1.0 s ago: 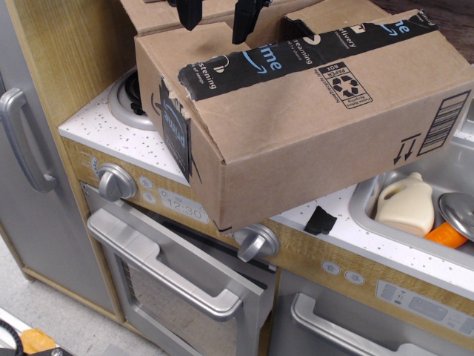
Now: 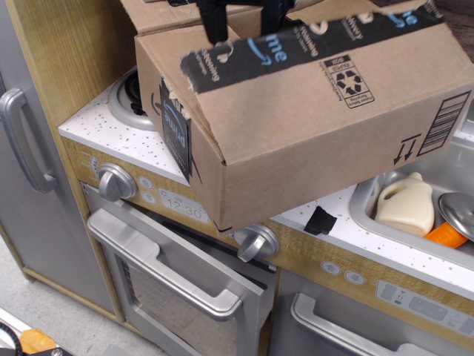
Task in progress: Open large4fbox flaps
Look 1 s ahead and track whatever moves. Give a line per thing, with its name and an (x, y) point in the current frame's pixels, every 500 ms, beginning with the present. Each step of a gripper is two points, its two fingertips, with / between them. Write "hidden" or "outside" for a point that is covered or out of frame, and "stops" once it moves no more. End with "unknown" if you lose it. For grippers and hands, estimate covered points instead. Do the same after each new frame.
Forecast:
cardboard box flap with black tape: (331, 77) (348, 67) (373, 152)
black robot gripper: (218, 46)/(267, 50) (260, 57)/(320, 65) (302, 111)/(370, 120)

